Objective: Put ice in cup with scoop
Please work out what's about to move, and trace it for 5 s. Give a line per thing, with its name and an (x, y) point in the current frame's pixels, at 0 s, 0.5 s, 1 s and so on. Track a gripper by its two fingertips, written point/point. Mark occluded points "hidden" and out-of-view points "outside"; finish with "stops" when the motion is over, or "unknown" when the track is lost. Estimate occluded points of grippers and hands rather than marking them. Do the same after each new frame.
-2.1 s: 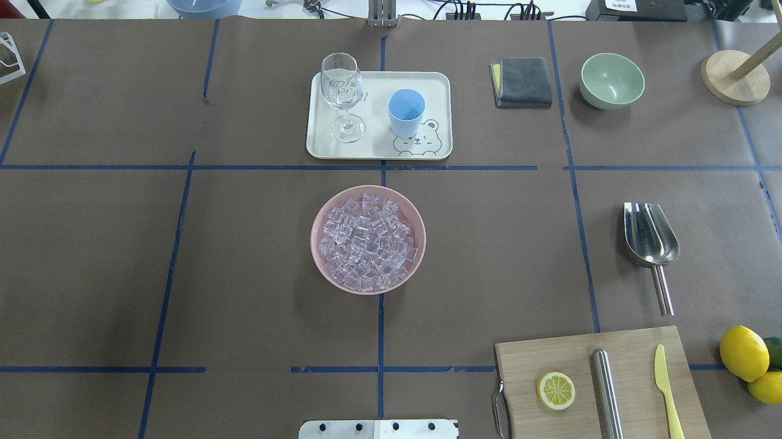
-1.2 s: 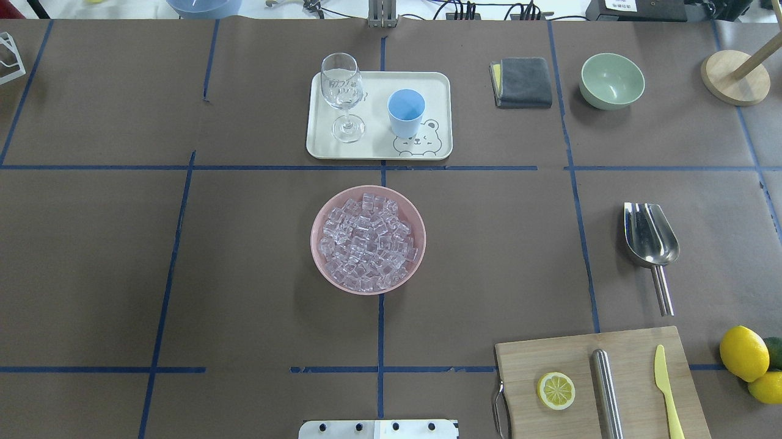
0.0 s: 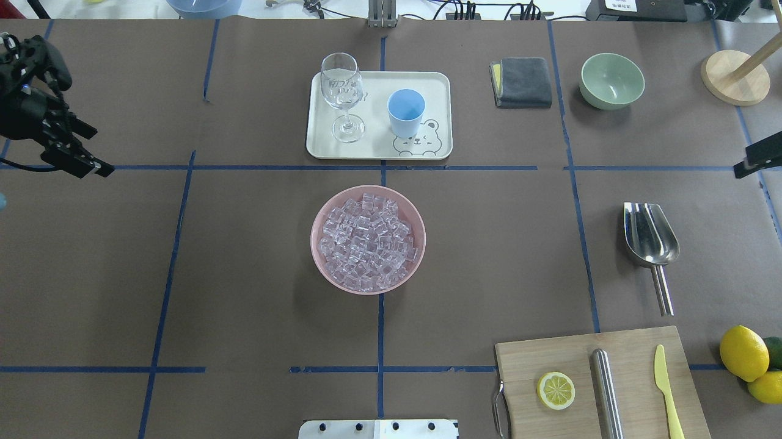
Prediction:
metal scoop: (653, 248) (653, 248) (653, 248) (653, 248) (653, 248) (653, 248) (652, 246) (650, 233) (656, 155) (655, 130) (642, 126)
robot's left gripper: (112, 138)/(125, 173) (166, 136)/(176, 174) (187, 146)/(199, 183) (197, 153)/(208, 190) (202, 153)/(213, 190) (202, 153)/(214, 190) (202, 153)/(214, 190) (203, 152)/(214, 190) (204, 151)/(216, 189) (209, 148)/(221, 187) (224, 162)/(232, 202)
robot's right gripper: (718, 182)/(768, 188) (656, 235)/(704, 242) (643, 270)/(691, 274) (636, 291)/(682, 293) (639, 297)/(675, 299) (647, 301)/(665, 302) (648, 300)/(660, 301) (643, 268)/(654, 269) (644, 208)/(655, 208) (659, 198)/(670, 194) (650, 178)/(660, 170)

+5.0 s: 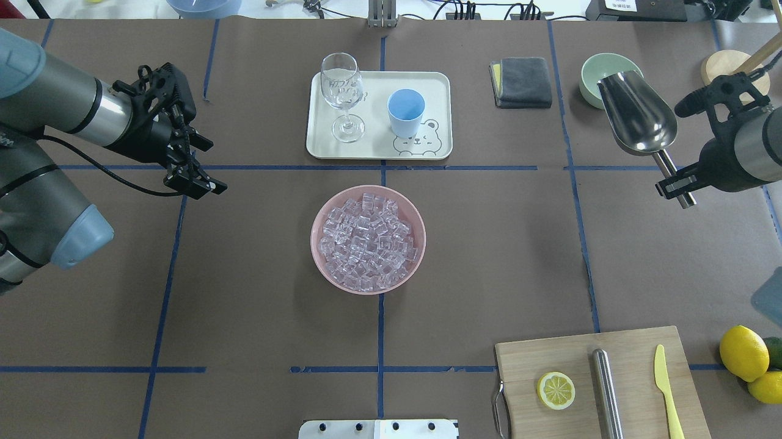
metal scoop: (643, 126) (573, 146) (530, 164) (510, 177) (496, 191) (467, 210) (446, 223) (439, 227) (430, 233) (425, 237) (423, 239)
robot's left gripper: (224, 161)/(232, 202) (271, 219)/(269, 261) (310, 243)/(309, 287) (317, 231)/(318, 274) (314, 222)/(316, 264) stops
robot's right gripper: (650, 178)/(660, 170) (611, 188)/(619, 178) (587, 204)/(592, 193) (574, 215)/(579, 202) (555, 224)/(560, 211) (541, 223)/(544, 210) (519, 213)/(520, 200) (511, 214)/(510, 201) (502, 217)/(501, 204) (490, 219)/(488, 206) (489, 218)/(487, 205)

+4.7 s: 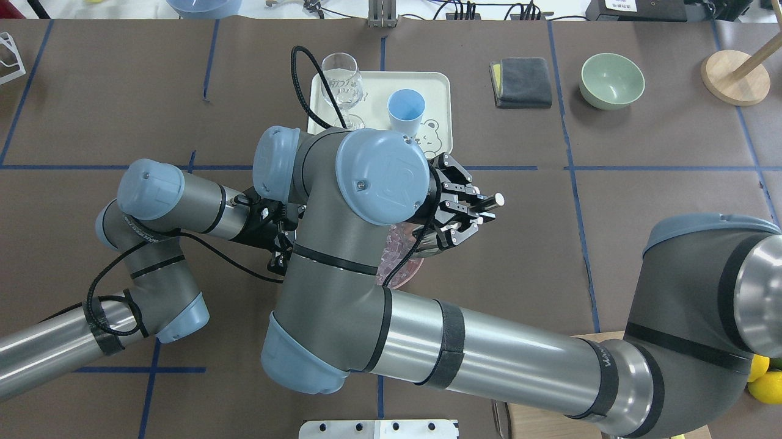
metal scoop: (424, 238) (422, 239) (417, 242) (410, 245) (407, 245) (408, 245) (410, 246) (408, 243) (403, 233) (399, 221) (397, 216)
pink bowl of ice: (369, 239) (369, 240) (369, 240) (370, 240) (371, 240) (373, 238) (380, 233) (381, 229) (377, 227) (373, 230) (373, 237)
portion of clear ice cubes: (379, 244) (379, 244) (379, 244) hidden hidden hidden (379, 244) (376, 240) (372, 231) (373, 221) (373, 217)
robot's right gripper: (490, 219)/(488, 206) (487, 219)/(485, 206) (483, 224)/(481, 212) (475, 226)/(473, 214) (471, 228)/(469, 216) (480, 234)/(478, 223) (474, 238)/(473, 227) (468, 236)/(467, 225) (463, 233)/(462, 222) (458, 230)/(458, 220) (459, 228)/(458, 218)

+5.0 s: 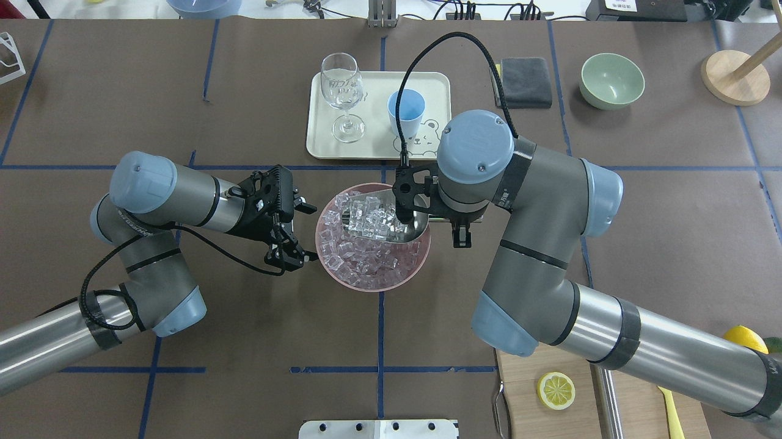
metal scoop: (397, 216) (405, 187) (424, 143) (474, 80) (519, 66) (519, 76) (492, 87) (482, 93) (467, 103) (462, 106) hidden
portion of clear ice cubes: (373, 217) (393, 188) (420, 144) (469, 81) (512, 68) (511, 76) (484, 86) (473, 94) (457, 105) (450, 109) hidden
robot's left gripper: (314, 214)/(316, 257) (308, 210)/(310, 252) (267, 190)/(270, 231) (201, 140)/(215, 176) (99, 84)/(125, 117) (7, 65)/(42, 94) outside/(9, 91) outside outside outside outside
robot's right gripper: (458, 228)/(458, 218) (465, 215)/(465, 204) (478, 181)/(479, 171) (522, 135)/(526, 125) (574, 121)/(580, 112) (576, 128)/(583, 119) (536, 134)/(543, 126) (522, 144)/(529, 136) (513, 158)/(520, 150) (501, 149)/(509, 141) (499, 142)/(506, 134)

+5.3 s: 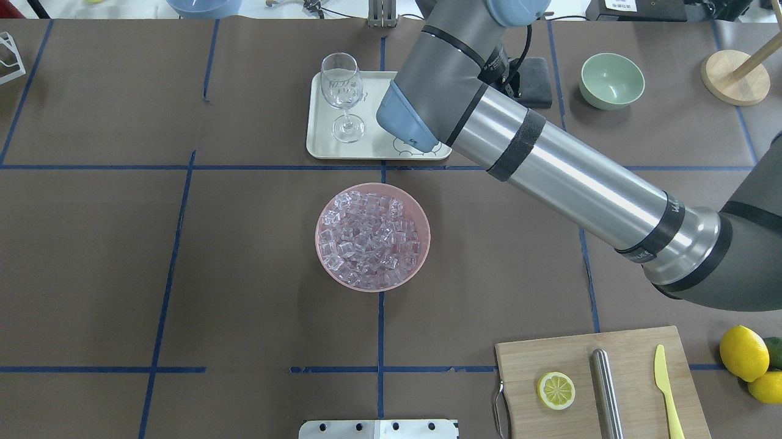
metal scoop: hidden hidden hidden hidden (507, 102) (546, 94) (641, 78) (668, 113) (693, 167) (658, 209) (647, 230)
robot's right gripper: (505, 139)/(512, 130) (511, 135)/(518, 126) (514, 133)/(520, 124) (514, 132)/(520, 122) (554, 141)/(560, 130) (651, 125)/(659, 115) (684, 137)/(694, 128) (695, 192)/(707, 188) (683, 238)/(694, 237) (659, 271)/(670, 270) (652, 288)/(663, 287)

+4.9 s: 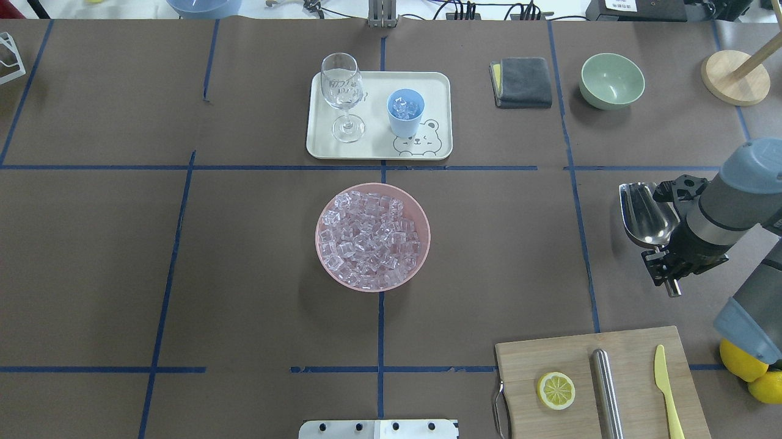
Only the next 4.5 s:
robot's right gripper: (654, 284)/(665, 283) (647, 295)/(658, 294) (639, 288)/(671, 287) (665, 217)/(712, 218) (732, 146)/outside outside outside outside outside outside

